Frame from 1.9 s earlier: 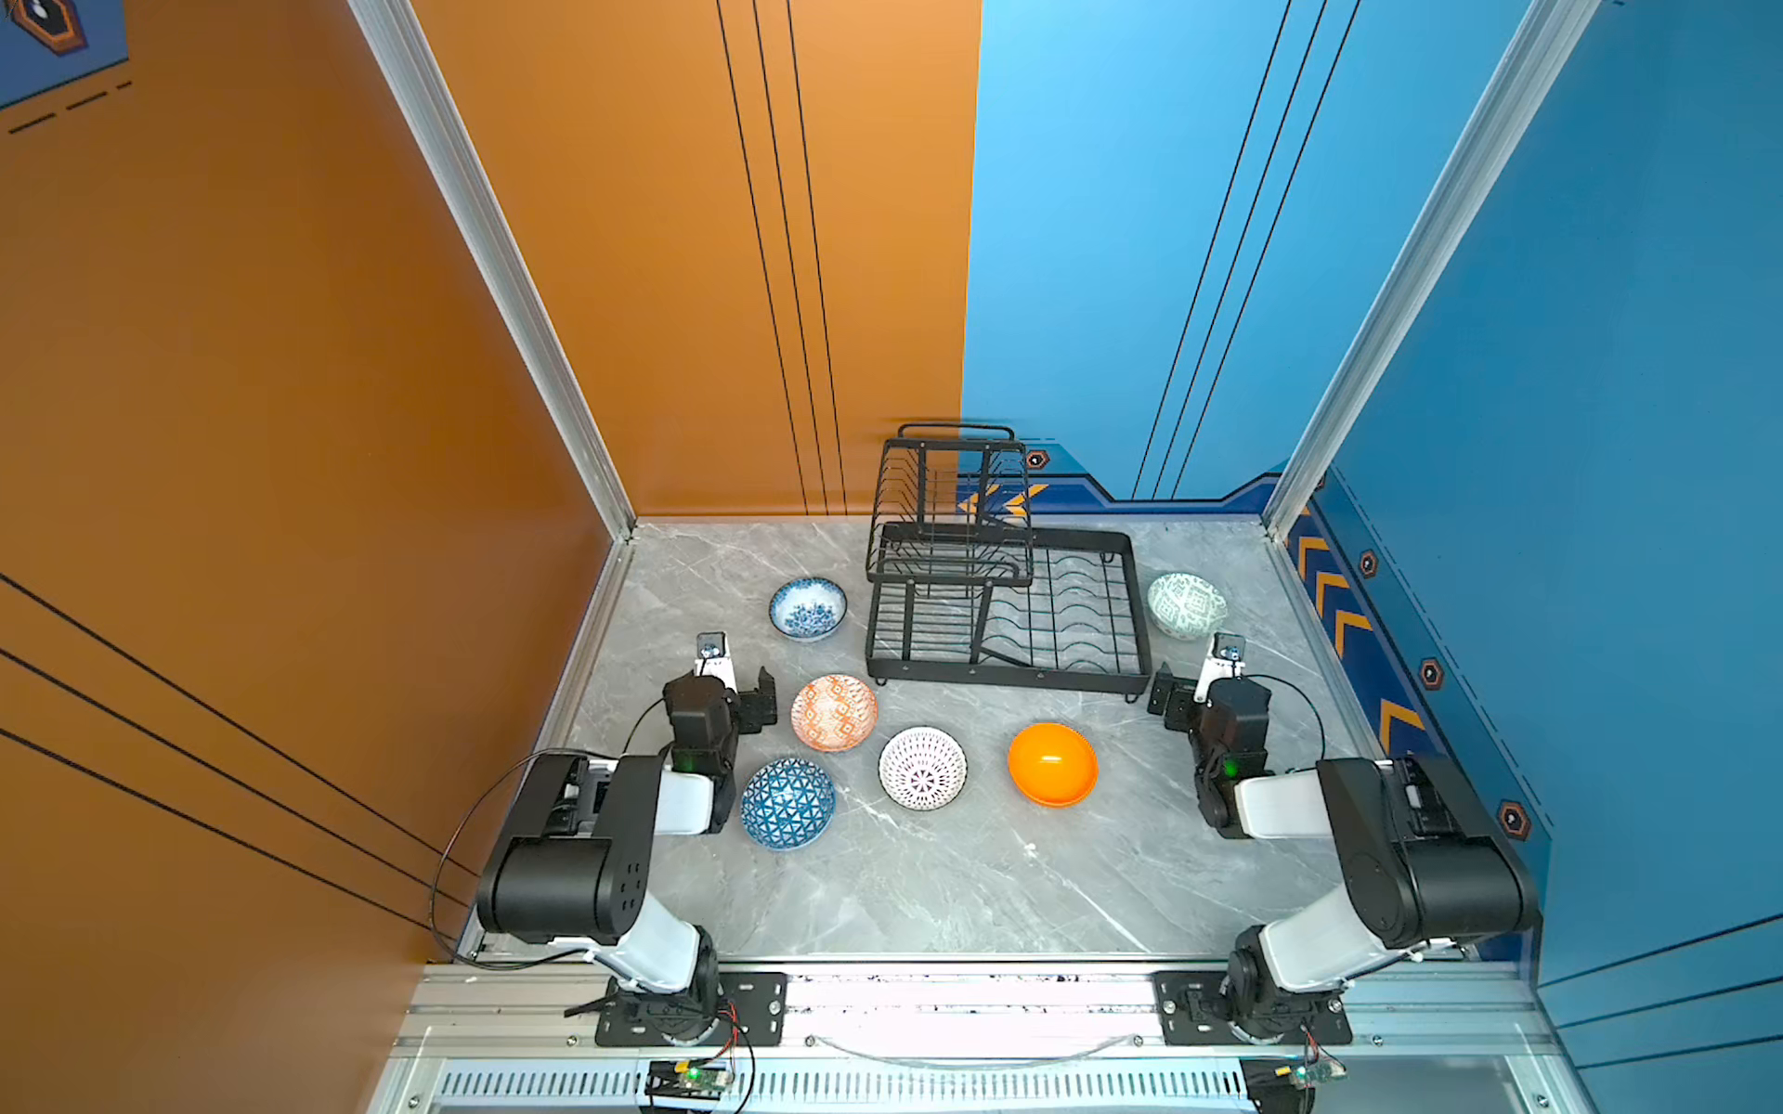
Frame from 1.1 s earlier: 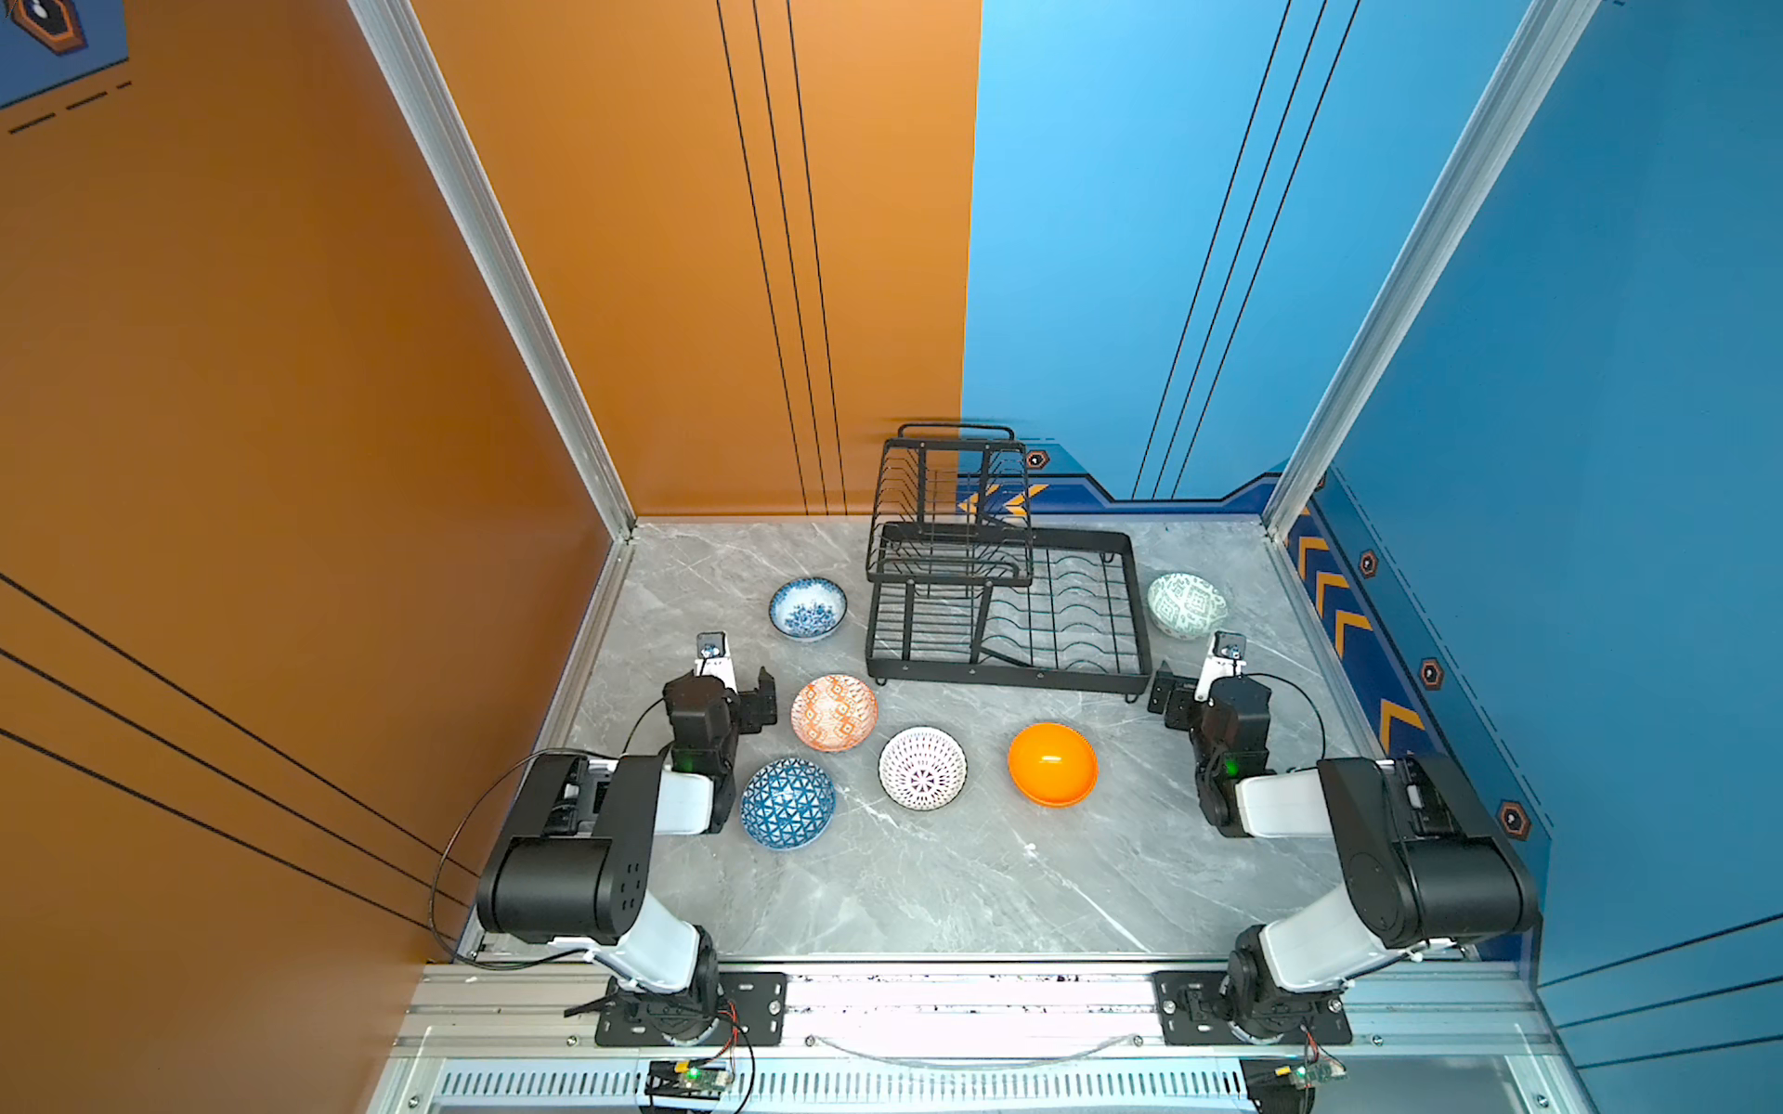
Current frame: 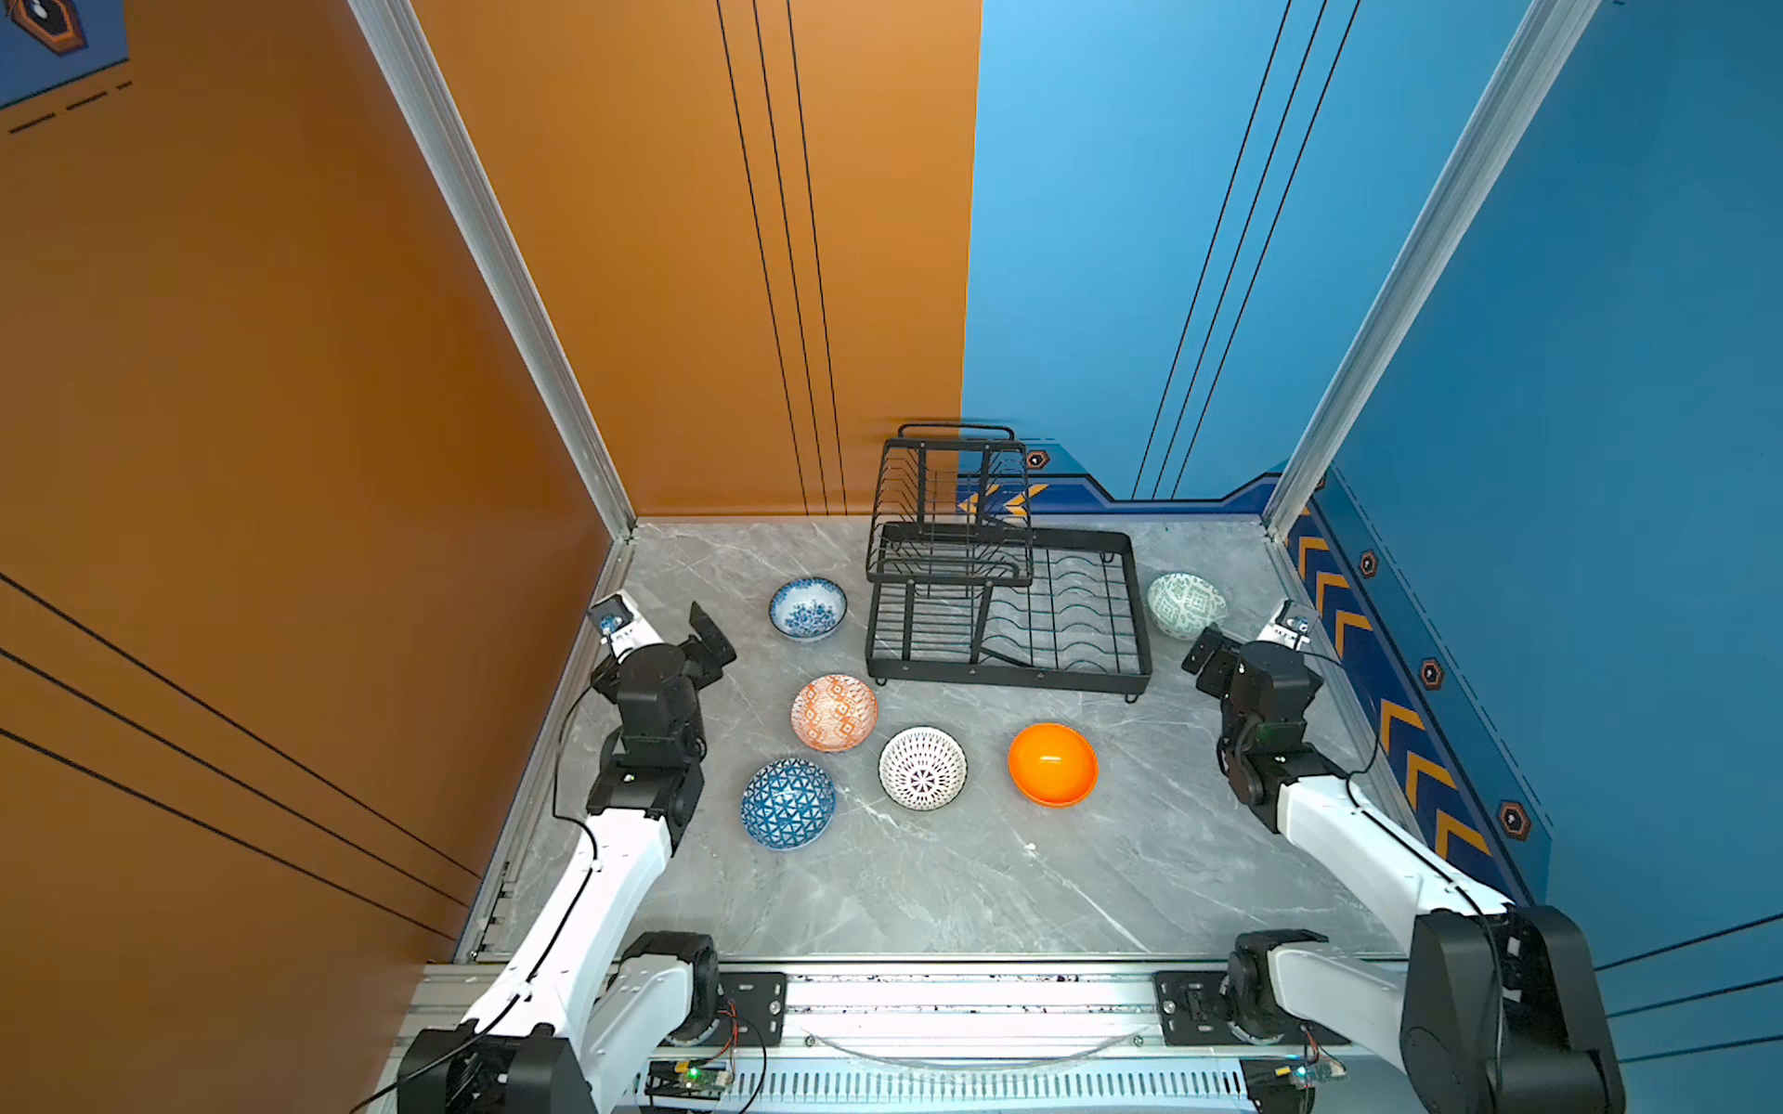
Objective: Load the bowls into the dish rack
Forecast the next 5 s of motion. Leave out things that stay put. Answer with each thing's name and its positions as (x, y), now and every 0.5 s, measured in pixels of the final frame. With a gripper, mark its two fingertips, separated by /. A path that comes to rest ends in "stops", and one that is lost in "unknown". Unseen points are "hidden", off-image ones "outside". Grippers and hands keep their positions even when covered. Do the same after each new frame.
robot's left gripper: (627, 646)/(697, 609) (759, 535)/(829, 517) (840, 498)/(909, 490) (862, 537)/(933, 532) (849, 558)/(920, 548) (846, 570)/(916, 560) (843, 577)/(913, 565) (845, 579)/(914, 565) (831, 578)/(900, 563) (800, 606)/(868, 585) (824, 692)/(889, 675)
robot's right gripper: (1211, 628)/(1283, 659) (1145, 577)/(1211, 596) (1105, 580)/(1153, 590) (1114, 596)/(1146, 600) (1124, 600)/(1142, 603) (1122, 590)/(1140, 591) (1132, 625)/(1150, 627) (1134, 636)/(1140, 636) (1109, 645)/(1119, 647) (1096, 627)/(1164, 644) (1104, 688)/(1172, 711)

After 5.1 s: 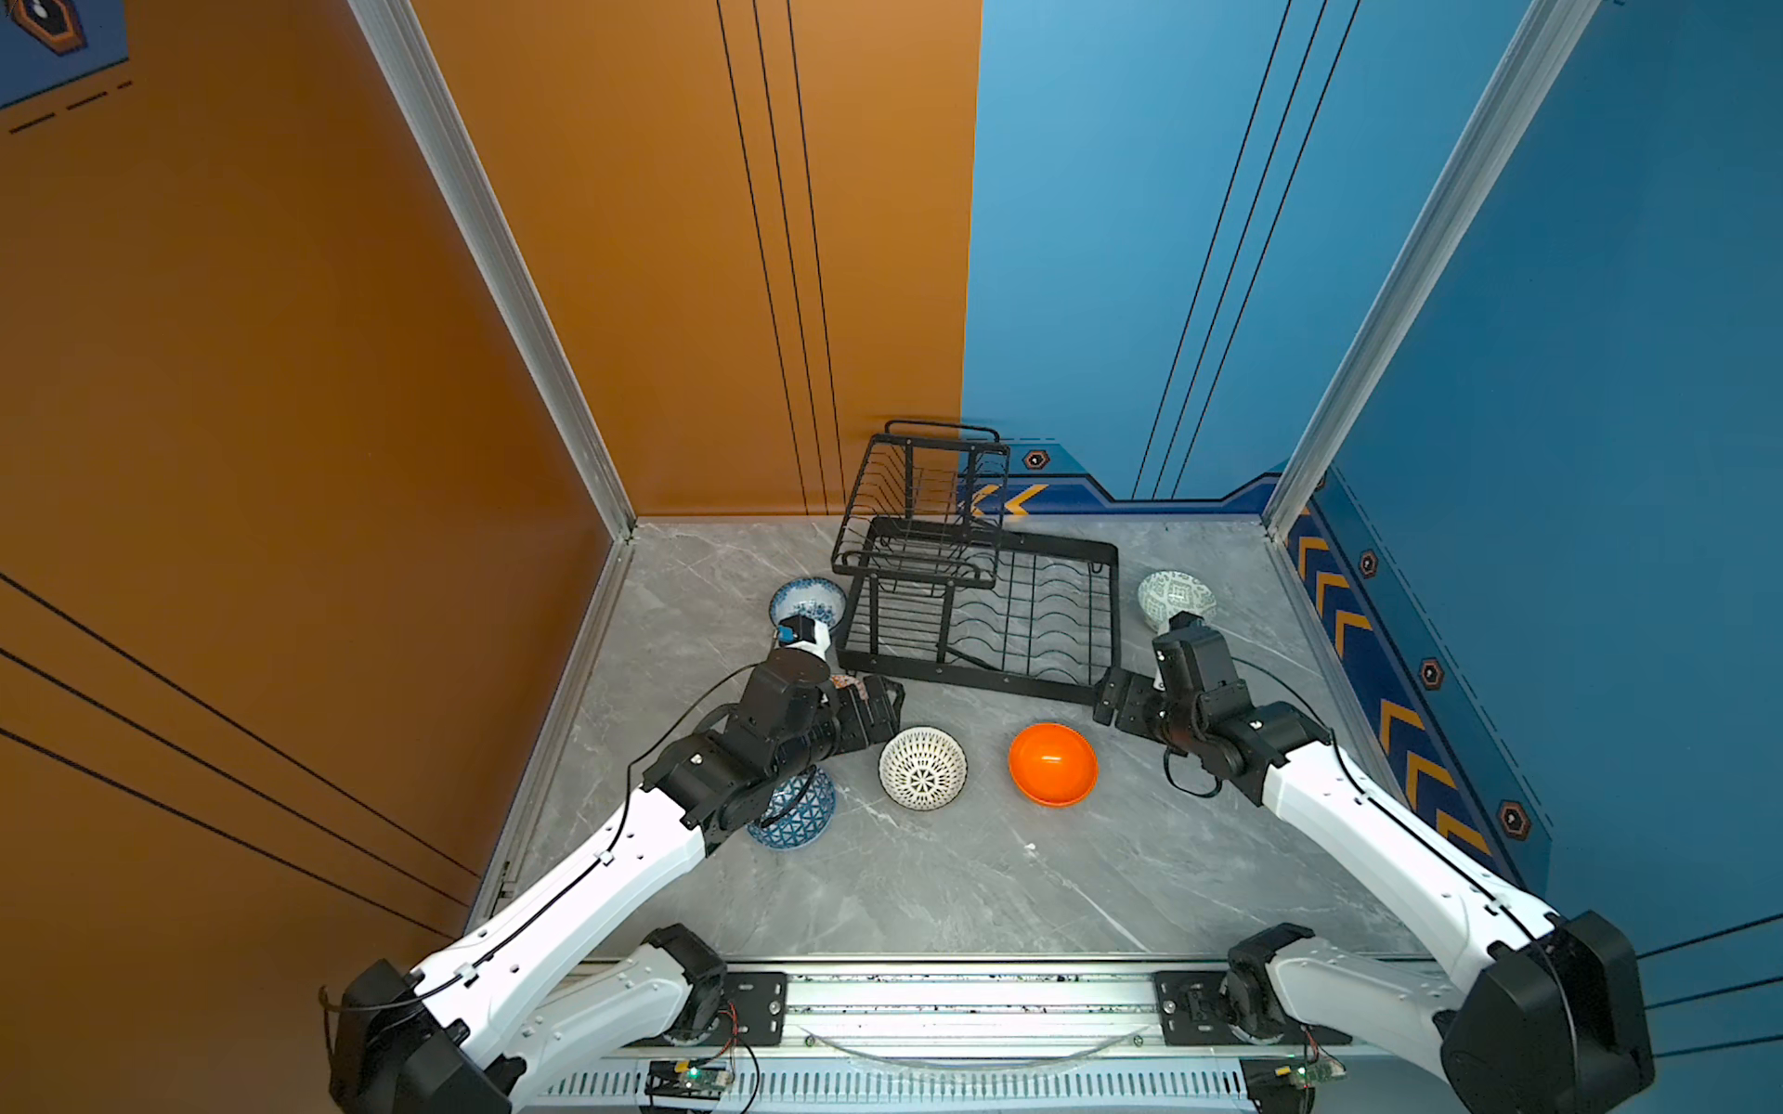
solid orange bowl: (1050, 763) (1050, 763) (1050, 763) (1050, 727) (1050, 682) (1047, 645) (1029, 642) (1007, 626) (1002, 599) (1009, 573) (1015, 546)
robot's left gripper: (837, 706)/(901, 691) (878, 712)/(941, 699) (885, 709)/(946, 696) (881, 712)/(942, 698) (934, 718)/(994, 710) (1000, 671)/(1042, 670) (1004, 653)/(1015, 652) (987, 640)/(994, 638) (950, 591)/(958, 590) (980, 545)/(989, 545) (987, 543)/(996, 543)
robot's right gripper: (1096, 691)/(1161, 712) (1074, 751)/(1117, 760) (1073, 770)/(1097, 775) (1087, 759)/(1090, 759) (1105, 689)/(1109, 688) (1084, 629)/(1088, 629) (1069, 626)/(1073, 625) (1046, 626)/(1073, 619) (1077, 548)/(1123, 553) (1008, 503)/(1034, 527) (1011, 504)/(1018, 519)

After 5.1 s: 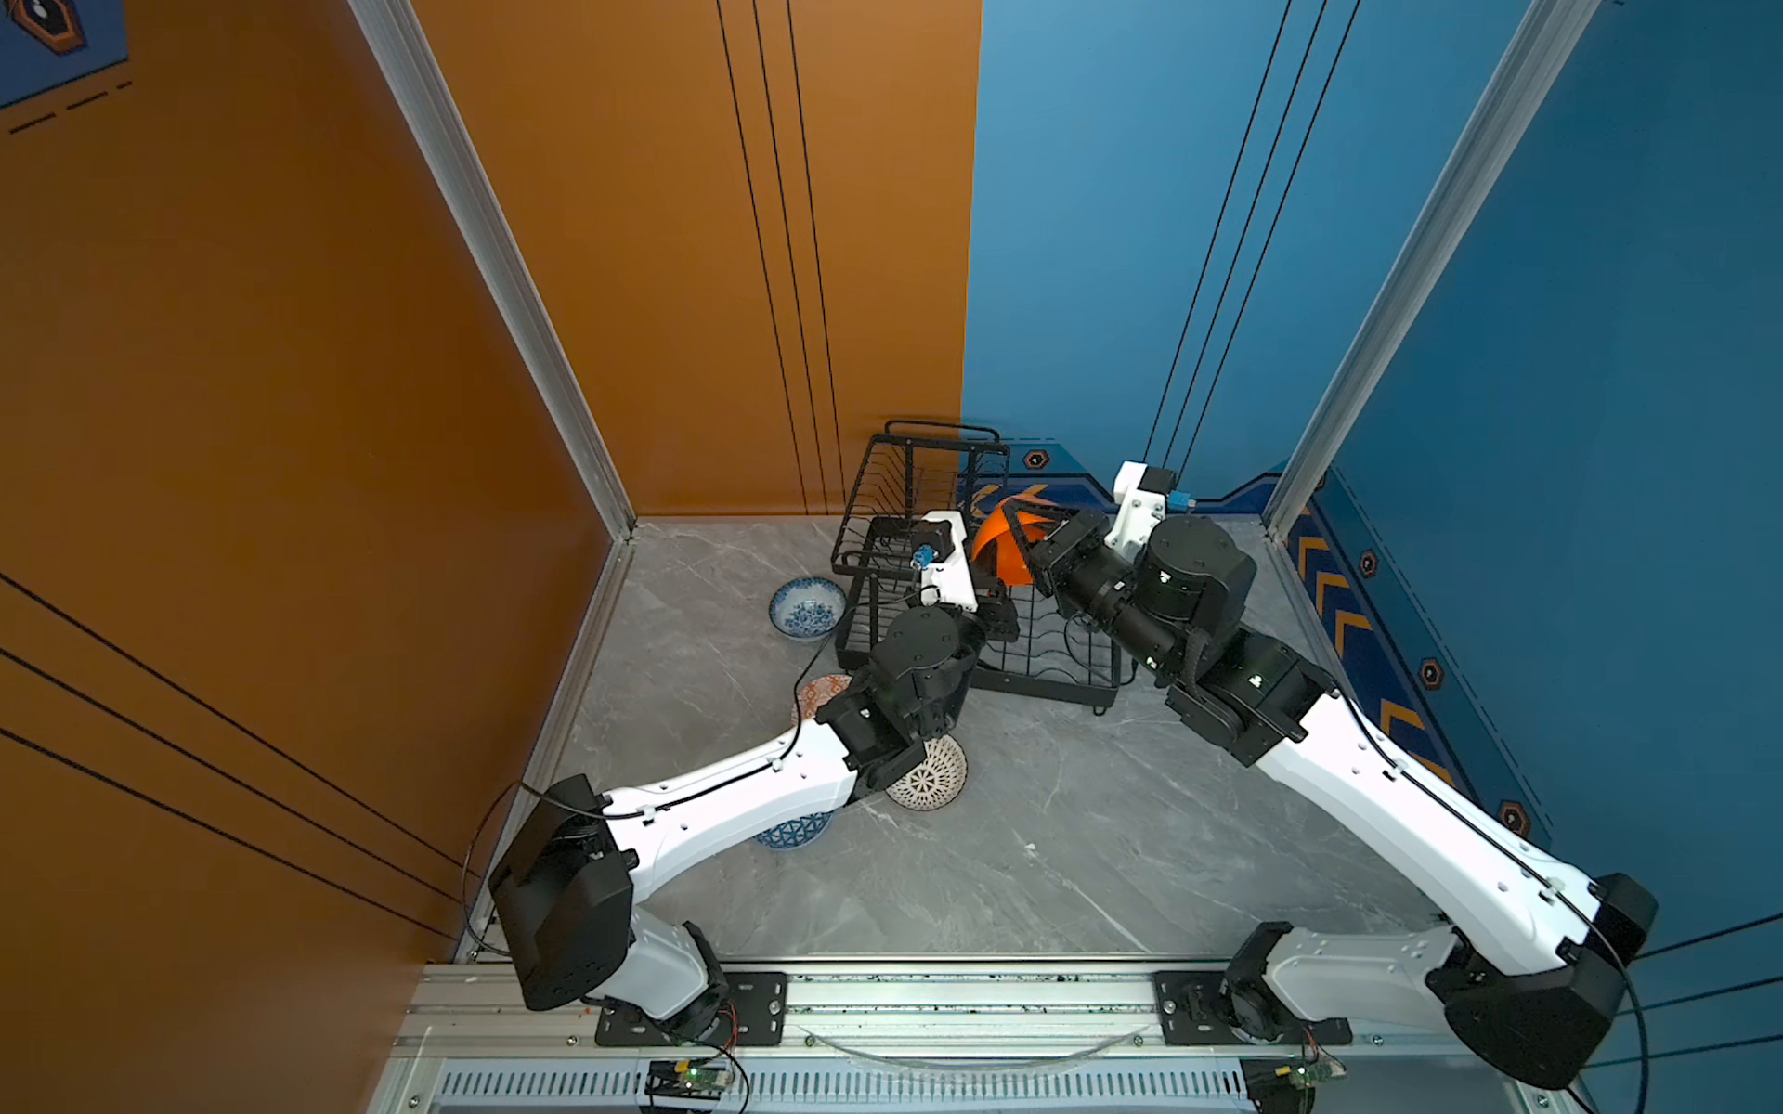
solid orange bowl: (1017, 540) (1053, 533) (1092, 538) (1054, 558) (1009, 540) (989, 541) (988, 546) stops
robot's left gripper: (986, 541)/(995, 541) (949, 551)/(1010, 555) (846, 550)/(927, 541) (796, 551)/(865, 529) (816, 542)/(881, 519) stops
robot's right gripper: (1008, 505)/(1011, 513) (1042, 503)/(1043, 507) (1104, 520)/(1105, 522) (1042, 542)/(1042, 545) (1001, 527)/(1001, 529) (980, 525)/(980, 527) (976, 525)/(976, 527) (974, 526)/(974, 528) (983, 536)/(983, 539) (980, 539)/(981, 545) (979, 524)/(980, 538)

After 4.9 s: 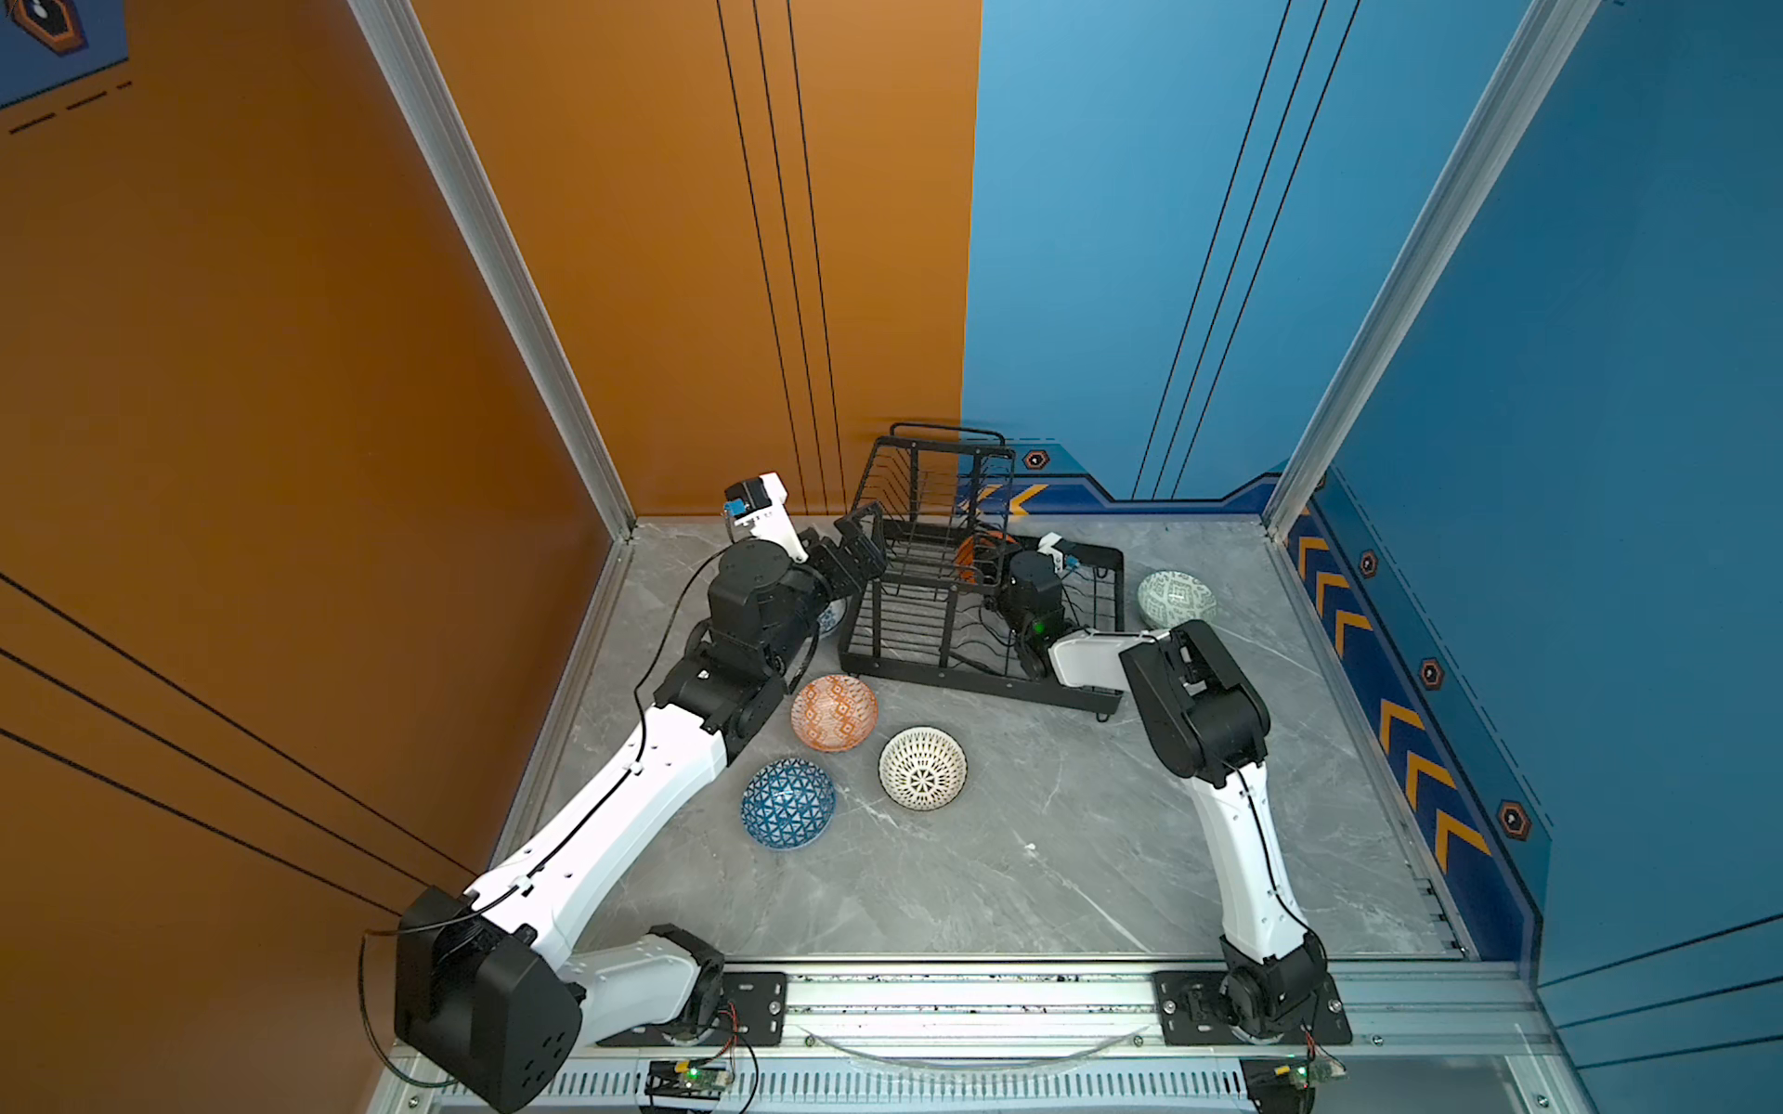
robot's left gripper: (816, 531)/(876, 507) (813, 531)/(873, 507) (774, 567)/(825, 529) (732, 643)/(762, 590) (764, 714)/(807, 667) (769, 749)/(828, 717) (763, 735)/(829, 716) (773, 740)/(827, 727) (794, 720)/(818, 715) stops
robot's right gripper: (978, 533)/(979, 544) (996, 514)/(998, 545) (1042, 516)/(1047, 566) (1084, 539)/(1132, 582) (1073, 623)/(1151, 633) (1069, 649)/(1147, 651) (1053, 653)/(1129, 652) stops

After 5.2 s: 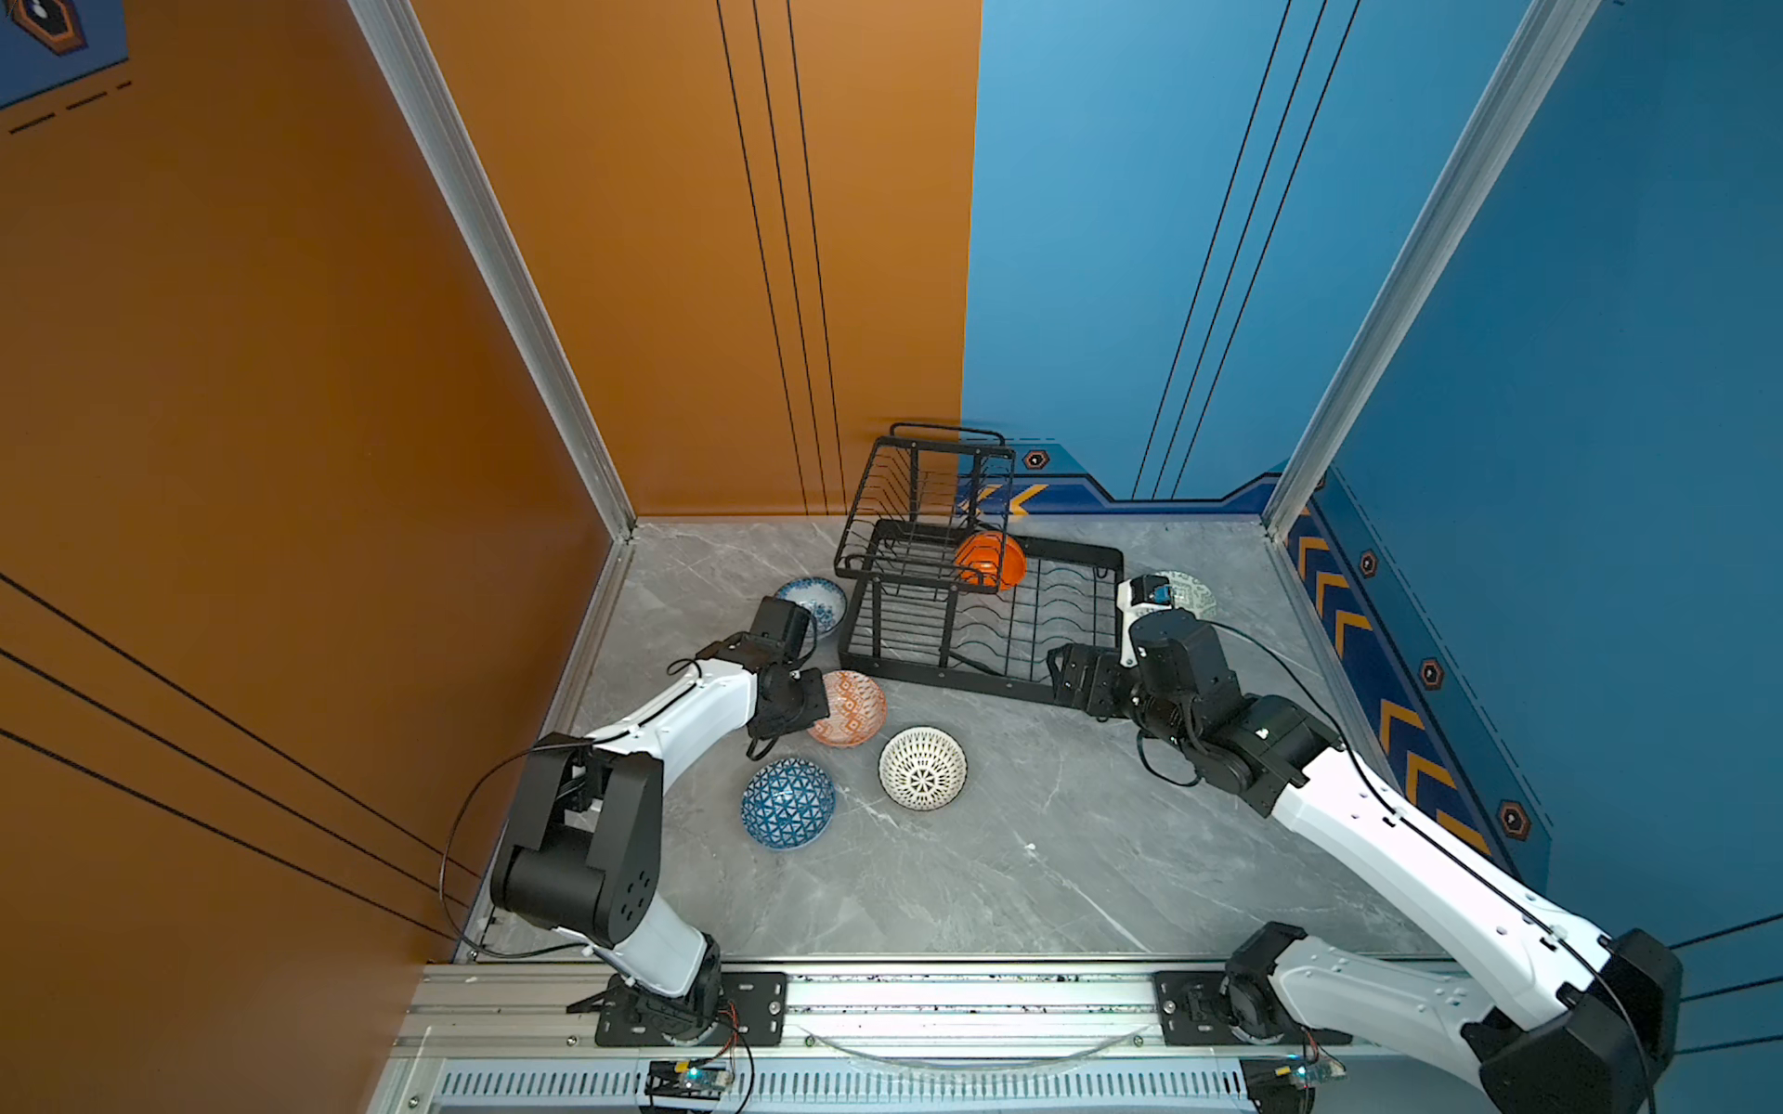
red and white patterned bowl: (844, 707) (783, 645) (763, 515) (852, 473) (914, 473) (922, 471) (939, 482) (944, 486) (940, 480) (943, 476) (986, 475)
robot's left gripper: (802, 716)/(806, 715) (731, 671)/(735, 669) (719, 533)/(723, 531) (799, 480)/(804, 479) (860, 477)/(865, 477) (875, 477)/(880, 477) (903, 490)/(909, 491) (903, 491)/(908, 492) (901, 491)/(906, 491) (900, 494)/(907, 494) (841, 506)/(929, 505)
robot's right gripper: (1049, 657)/(1120, 664) (996, 597)/(1062, 612) (940, 490)/(991, 526) (917, 434)/(944, 485) (903, 414)/(919, 464) (931, 407)/(939, 443) (930, 427)/(936, 456) (944, 435)/(949, 458) (949, 439)/(951, 455) (940, 442)/(941, 446) (977, 443)/(977, 446)

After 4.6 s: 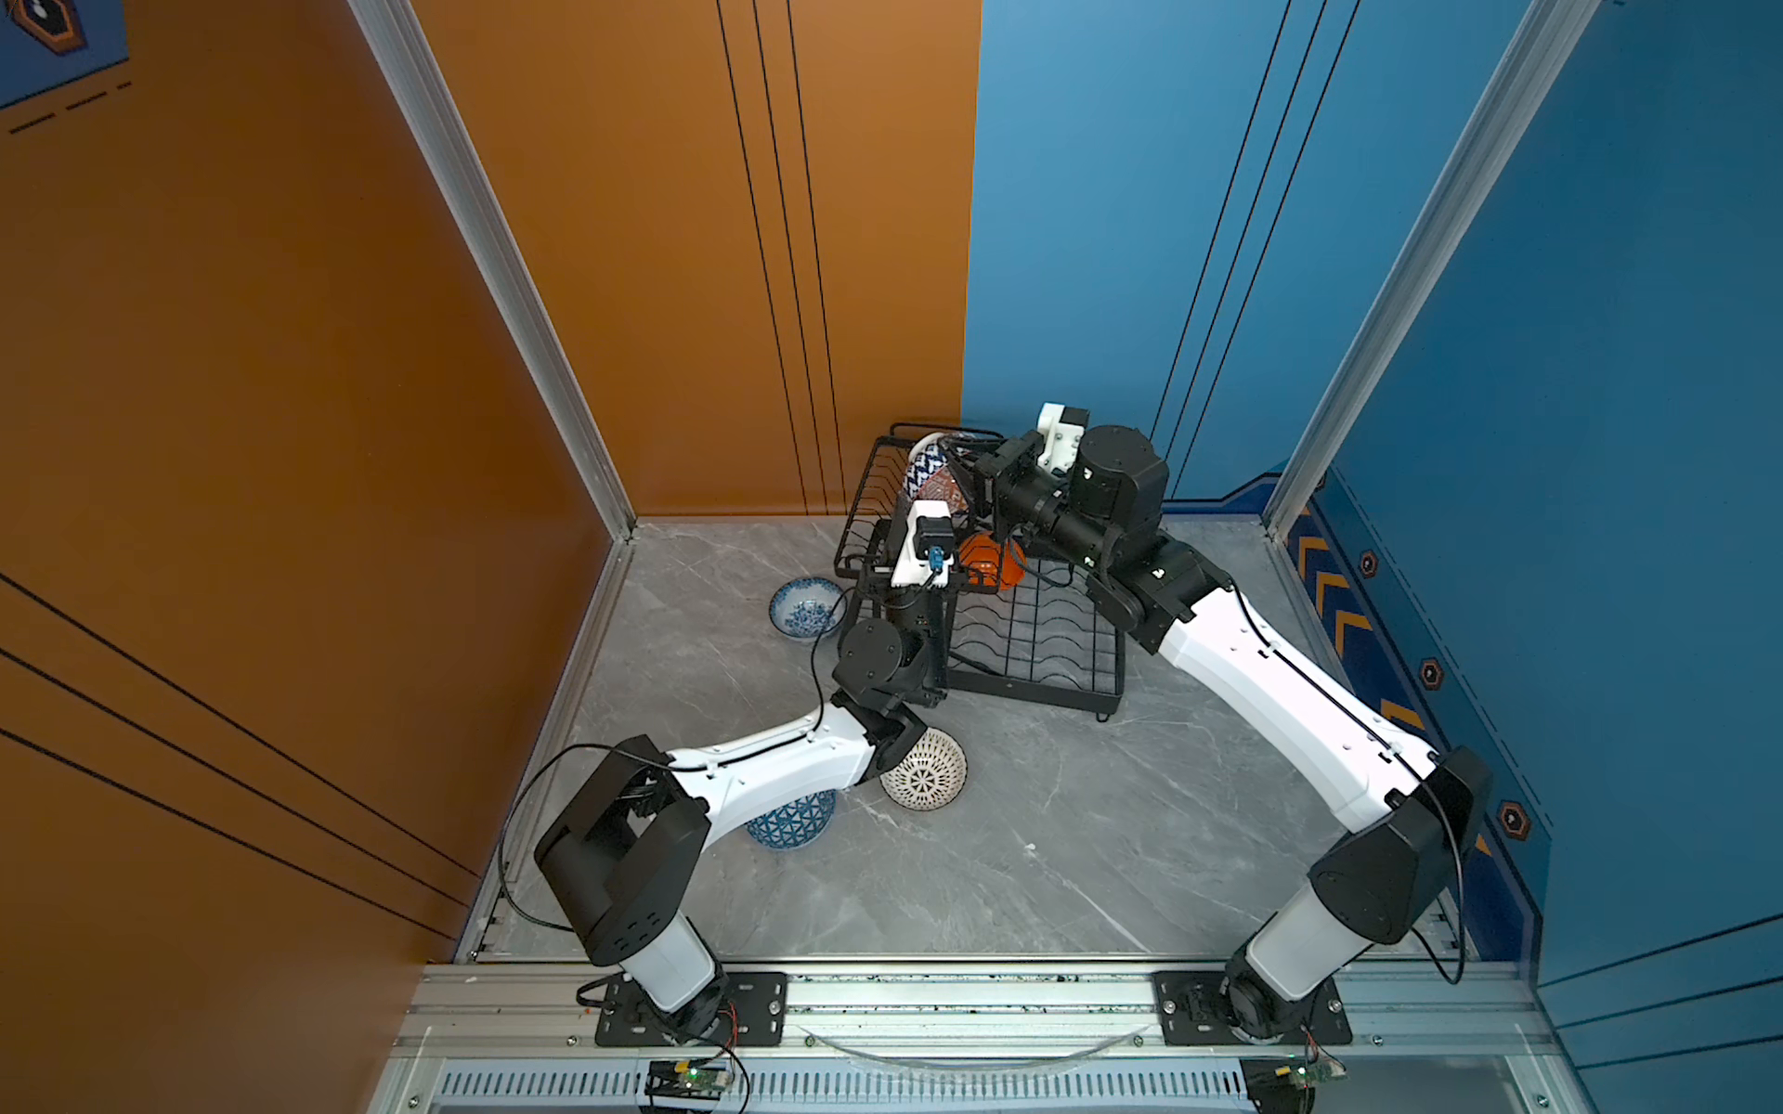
red and white patterned bowl: (944, 476) (996, 474) (1064, 512) (1063, 566) (1011, 590) (995, 579) (992, 582) stops
robot's left gripper: (898, 495)/(913, 496) (828, 504)/(920, 501) (799, 490)/(889, 487) (810, 507)/(880, 492) (800, 517)/(861, 493) (820, 527)/(876, 501) (843, 528)/(896, 504) (846, 531)/(898, 508) stops
robot's right gripper: (943, 442)/(944, 446) (988, 439)/(989, 443) (1096, 466)/(1095, 470) (1070, 540)/(1070, 543) (1013, 562)/(1013, 564) (988, 552)/(988, 555) (984, 555)/(984, 558) (984, 558)/(984, 561) (985, 560)/(985, 562) (983, 571)/(983, 573) (982, 569)/(982, 579)

